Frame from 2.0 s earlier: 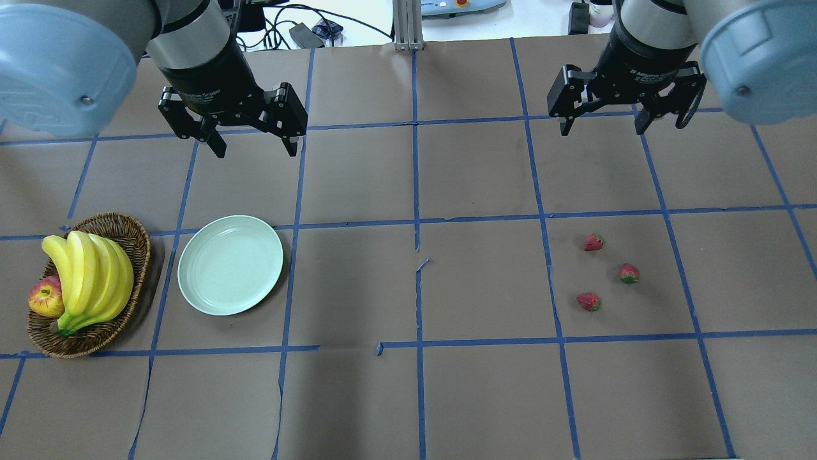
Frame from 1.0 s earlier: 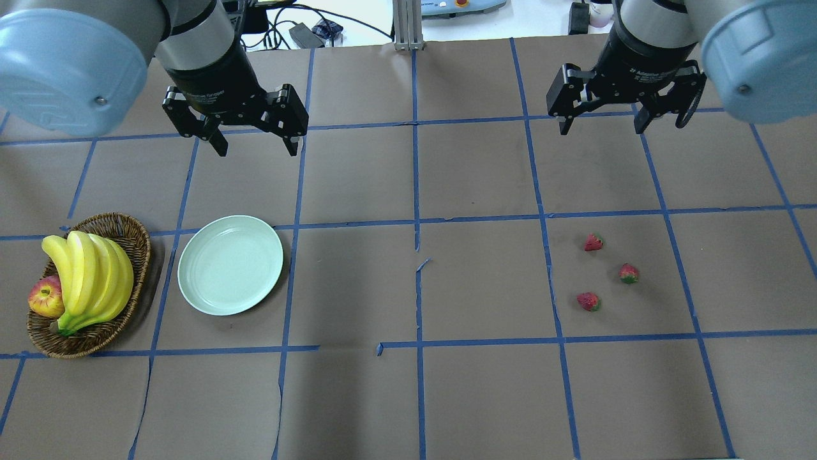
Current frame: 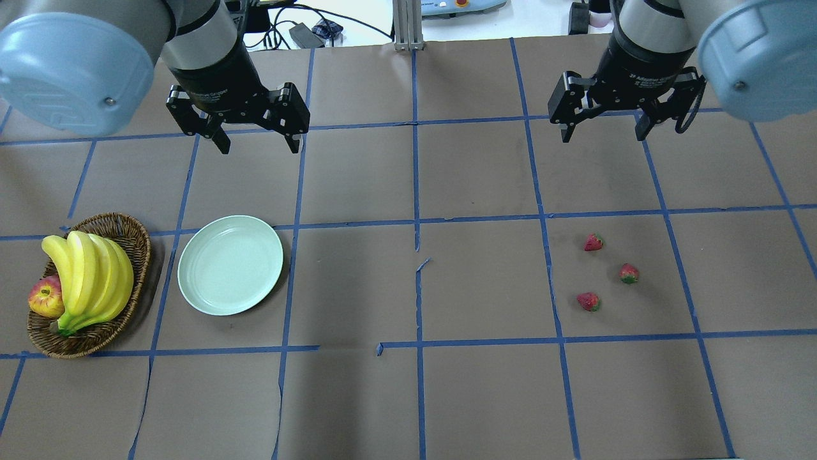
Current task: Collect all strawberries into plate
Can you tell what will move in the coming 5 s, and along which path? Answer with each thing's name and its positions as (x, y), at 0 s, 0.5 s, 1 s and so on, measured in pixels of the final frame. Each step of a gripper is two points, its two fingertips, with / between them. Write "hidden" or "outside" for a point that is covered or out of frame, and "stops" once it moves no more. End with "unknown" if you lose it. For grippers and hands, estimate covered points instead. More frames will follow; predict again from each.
red strawberry: (628, 273) (628, 273) (628, 273) hidden hidden hidden hidden hidden hidden (403, 322) (411, 324)
robot's right gripper: (567, 137)/(635, 136) (575, 170)/(635, 167) (595, 226)/(643, 218) (608, 279)/(652, 268) (616, 285)/(650, 277) (626, 274)/(640, 271) (596, 227)/(611, 224) (476, 247)/(492, 247) (398, 316)/(414, 317) (389, 321)/(411, 321) (386, 304)/(434, 303)

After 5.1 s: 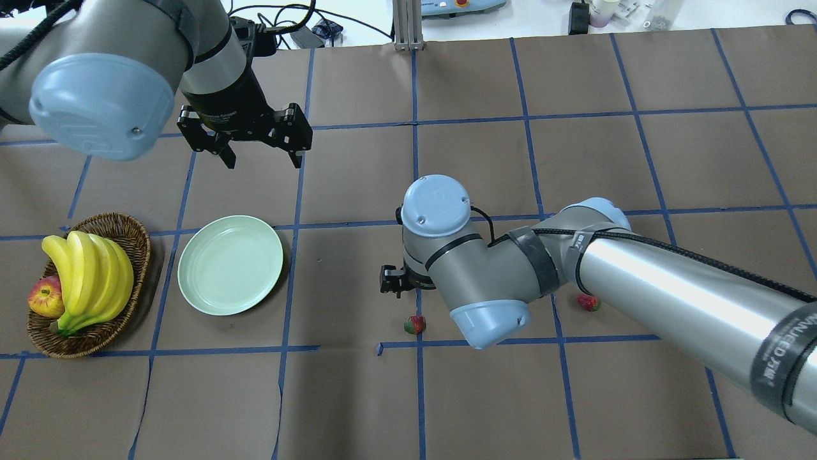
red strawberry: (588, 302) (588, 302) (588, 302) (588, 302) hidden hidden hidden (369, 265) (362, 264) stops
robot's right gripper: (401, 292)/(449, 290) (491, 273)/(538, 266) (555, 298)/(601, 284) (570, 316)/(613, 301) (580, 314)/(608, 304) (554, 286)/(570, 283) (429, 252)/(445, 252) (361, 272)/(377, 273) (347, 276)/(374, 278) (411, 241)/(458, 241) (542, 213)/(588, 205)

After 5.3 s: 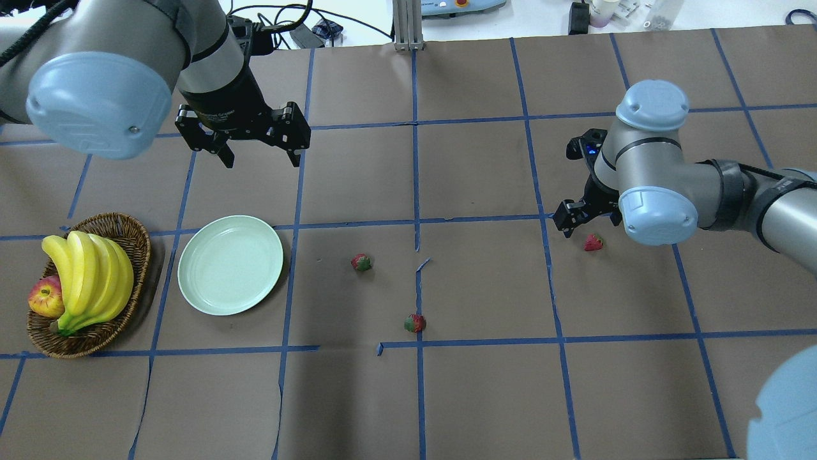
red strawberry: (592, 243) (592, 243) (592, 243) (586, 240) (528, 228) (418, 224) (333, 230) stops
robot's right gripper: (567, 232)/(611, 222) (568, 250)/(609, 240) (570, 251)/(603, 243) (578, 248)/(595, 244) (526, 227)/(544, 227) (396, 224)/(413, 228) (326, 231)/(343, 236) (319, 236)/(337, 241) (310, 229)/(348, 240) (345, 206)/(391, 214) (461, 183)/(509, 182)

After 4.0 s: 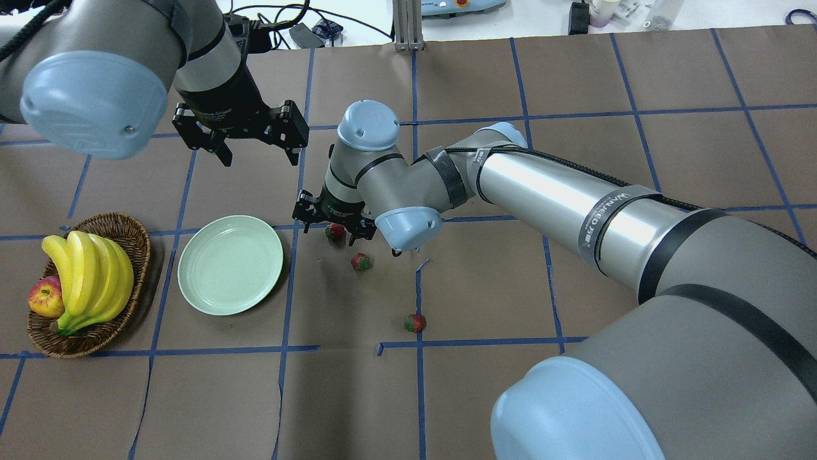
red strawberry: (334, 233) (334, 233) (334, 233) (334, 233) (334, 233) (334, 233) (334, 233) (334, 232) (334, 232) (333, 231) (308, 213)
robot's left gripper: (232, 162)/(294, 160) (232, 162)/(294, 160) (232, 162)/(293, 160) (233, 162)/(294, 160) (234, 163)/(295, 161) (236, 164)/(296, 162) (270, 198)/(321, 195) (296, 220)/(339, 214) (309, 228)/(349, 222) (323, 231)/(344, 227) (302, 215)/(320, 213)
robot's right gripper: (310, 229)/(348, 240) (345, 206)/(391, 214) (461, 183)/(509, 182) (540, 148)/(597, 145) (571, 128)/(637, 121) (580, 126)/(648, 119) stops

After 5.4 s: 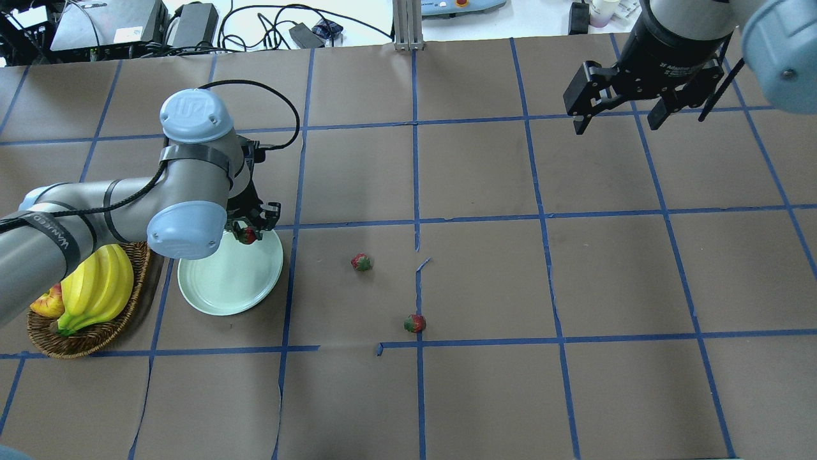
red strawberry: (361, 262) (361, 262) (361, 262) (361, 262) (354, 257) (327, 238) (253, 231) (218, 252) (223, 271) (226, 276) hidden
red strawberry: (248, 235) (248, 265) hidden (253, 275) (253, 275) (253, 275) (253, 275) (253, 275) (254, 274) (255, 273) hidden
robot's left gripper: (243, 234)/(262, 234) (222, 248)/(257, 248) (288, 237)/(333, 229) (340, 263)/(382, 253) (350, 268)/(378, 262) (329, 245)/(345, 243) (248, 233)/(266, 232) (210, 256)/(228, 256) (219, 278)/(236, 278) (203, 252)/(249, 254) (273, 251)/(322, 250)

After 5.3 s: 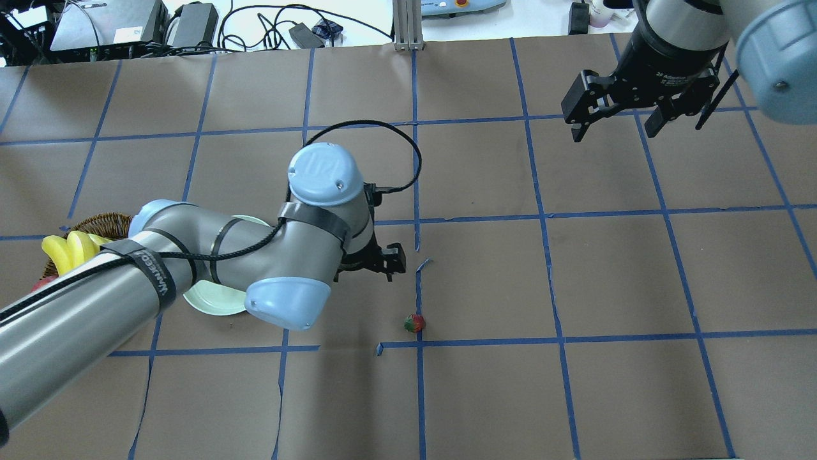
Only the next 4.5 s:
red strawberry: (415, 323) hidden hidden hidden hidden hidden hidden (207, 266) stops
robot's left gripper: (339, 277)/(388, 276) (388, 326)/(435, 326) (398, 332)/(431, 331) (399, 304)/(415, 303) (320, 260)/(337, 259) (218, 259)/(235, 260) (193, 270)/(209, 270) (194, 271)/(211, 272) (168, 239)/(216, 242) (195, 184)/(247, 181)

